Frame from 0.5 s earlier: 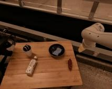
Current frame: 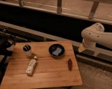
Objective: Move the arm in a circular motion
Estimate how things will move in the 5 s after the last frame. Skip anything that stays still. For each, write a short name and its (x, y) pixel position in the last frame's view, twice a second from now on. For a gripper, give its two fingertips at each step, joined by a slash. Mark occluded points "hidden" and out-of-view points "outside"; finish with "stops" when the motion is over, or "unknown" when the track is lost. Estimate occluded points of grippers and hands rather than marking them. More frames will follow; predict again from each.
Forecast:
robot's right gripper: (80, 51)/(92, 46) (80, 51)/(92, 46) (80, 51)/(92, 46) (80, 51)/(92, 46) (70, 51)/(81, 44) (65, 49)/(76, 42) (61, 48)/(72, 41) (58, 48)/(68, 40) (55, 48)/(65, 40) (52, 48)/(61, 40) (52, 47)/(60, 39)

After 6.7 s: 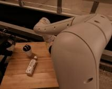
robot's right gripper: (49, 49)/(57, 40) (49, 47)/(54, 42) (48, 43)/(49, 43) (53, 45)/(54, 44) (52, 49)/(56, 46) (59, 47)/(60, 46) (60, 46)/(60, 45) stops

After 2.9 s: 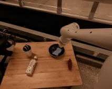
robot's right gripper: (60, 46)/(61, 46) (59, 46)/(59, 45) (59, 45)/(60, 45) (60, 45)/(60, 45) (59, 45)/(60, 45) (58, 45)/(59, 44) (61, 46)/(61, 46) (61, 46)/(61, 45) (61, 48)/(62, 47) (62, 49)/(63, 48) (63, 50)/(63, 49)

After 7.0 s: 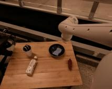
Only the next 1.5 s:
robot's right gripper: (65, 43)/(65, 42) (62, 42)/(63, 41) (60, 41)/(60, 41) (61, 39)/(61, 38)

